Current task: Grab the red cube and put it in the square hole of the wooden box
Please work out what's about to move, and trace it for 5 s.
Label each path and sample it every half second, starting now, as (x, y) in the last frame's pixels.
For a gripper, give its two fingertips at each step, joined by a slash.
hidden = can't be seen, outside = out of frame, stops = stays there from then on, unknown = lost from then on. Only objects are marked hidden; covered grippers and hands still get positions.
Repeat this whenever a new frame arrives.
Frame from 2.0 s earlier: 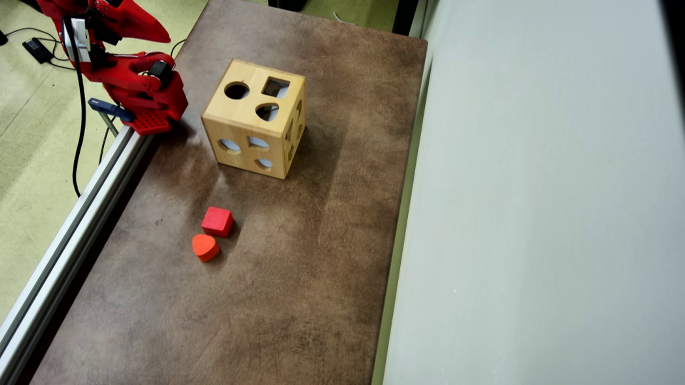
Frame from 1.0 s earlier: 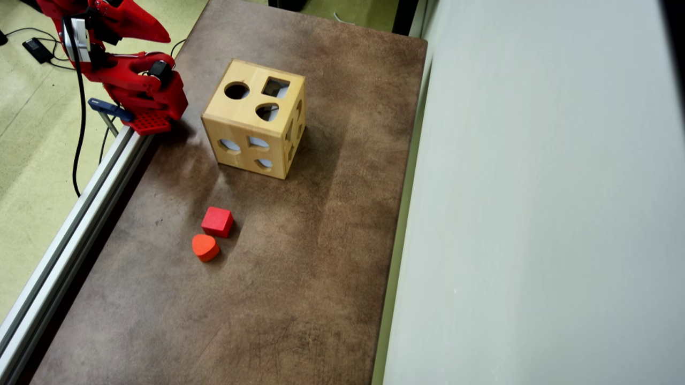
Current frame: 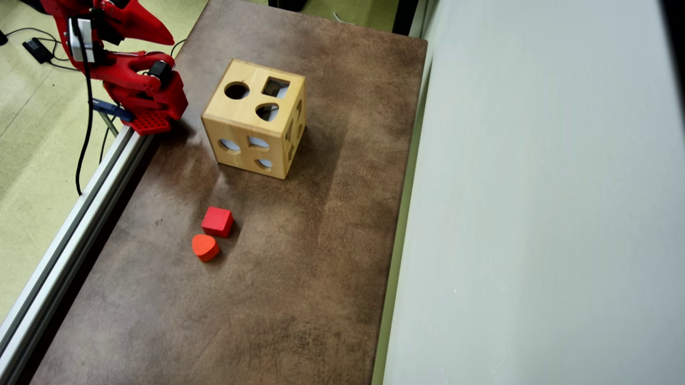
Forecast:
gripper: (182, 41)/(181, 41) (203, 44)/(203, 45) (196, 106)/(196, 106) (199, 161)/(199, 162) (205, 185)/(199, 193) (204, 198)/(183, 223) (203, 201)/(181, 230) (202, 202)/(181, 231) (185, 209)/(161, 238) (197, 205)/(177, 235) (201, 203)/(183, 232)

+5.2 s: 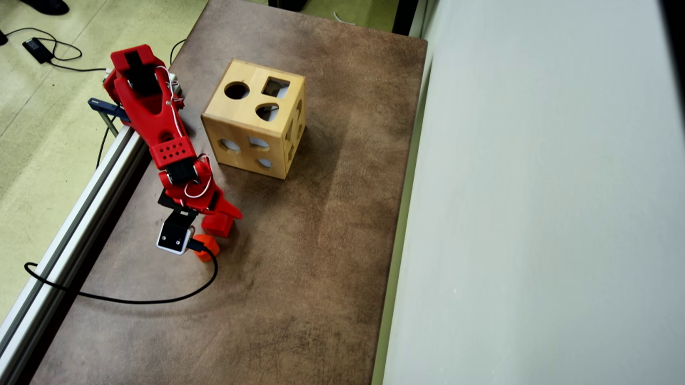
red cube: (217, 221) (217, 221) (217, 222) (216, 222) (215, 222) (215, 222) (219, 192) (226, 158) (245, 117) (259, 82) (256, 75)
gripper: (202, 202)/(184, 232) (205, 212)/(188, 241) (208, 210)/(192, 240) (209, 210)/(199, 228) (209, 210)/(201, 224) (209, 211)/(202, 224) (208, 210)/(196, 221) (229, 151)/(219, 163) (252, 99)/(242, 111) (262, 79)/(254, 91) (257, 73)/(250, 86)

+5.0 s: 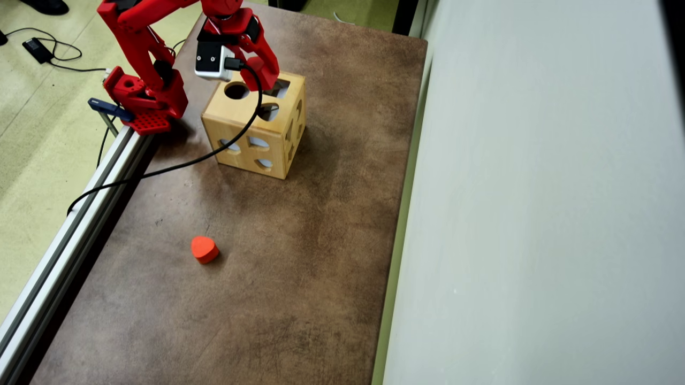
red cube: (256, 75) (262, 68) (266, 75) (271, 75) (275, 72) (273, 75) stops
gripper: (257, 73)/(250, 86) (262, 68)/(255, 80) (263, 74)/(256, 86) (273, 74)/(265, 86) (273, 70)/(266, 82) (271, 73)/(264, 84) (267, 78)/(260, 89) stops

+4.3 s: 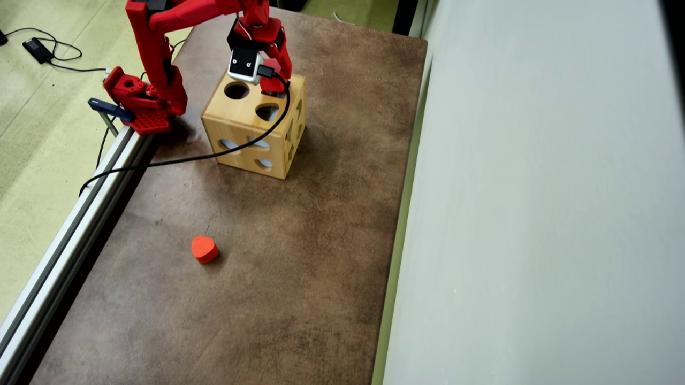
gripper: (268, 76)/(261, 86) (268, 77)/(261, 88) (267, 78)/(261, 88) (264, 79)/(256, 95) (260, 75)/(250, 94) (250, 37)/(249, 38) (191, 27)/(191, 27) (173, 24)/(173, 25) (173, 29)/(173, 29) stops

